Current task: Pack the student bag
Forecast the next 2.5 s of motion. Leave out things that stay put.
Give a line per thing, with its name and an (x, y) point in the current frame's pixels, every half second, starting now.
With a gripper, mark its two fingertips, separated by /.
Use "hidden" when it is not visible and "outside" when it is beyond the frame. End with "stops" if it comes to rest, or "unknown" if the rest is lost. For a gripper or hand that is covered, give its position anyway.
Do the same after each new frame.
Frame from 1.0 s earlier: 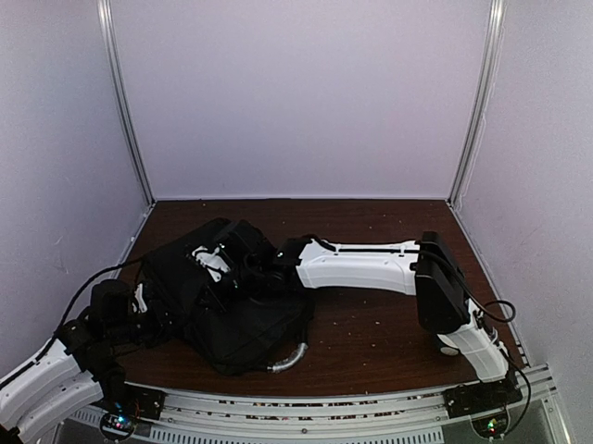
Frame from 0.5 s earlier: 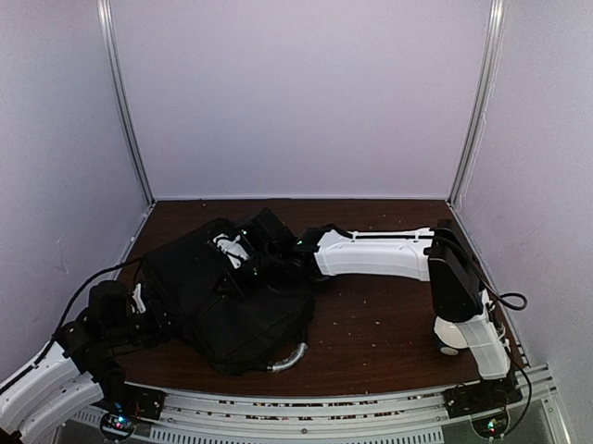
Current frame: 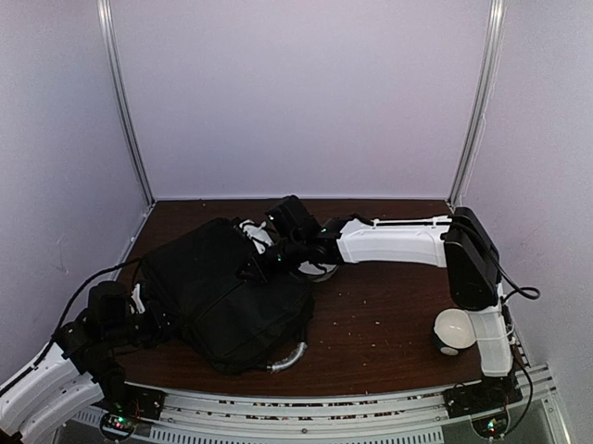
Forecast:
left gripper: (176, 320)/(174, 327) (175, 320)/(174, 327) (177, 318)/(175, 328) (154, 271)/(145, 285) (161, 246)/(152, 254) (168, 221)/(159, 222)
right gripper: (237, 273)/(241, 277) (255, 262)/(259, 266) (266, 254)/(271, 261) (303, 196)/(308, 200) (364, 195)/(369, 208) (425, 196)/(431, 217)

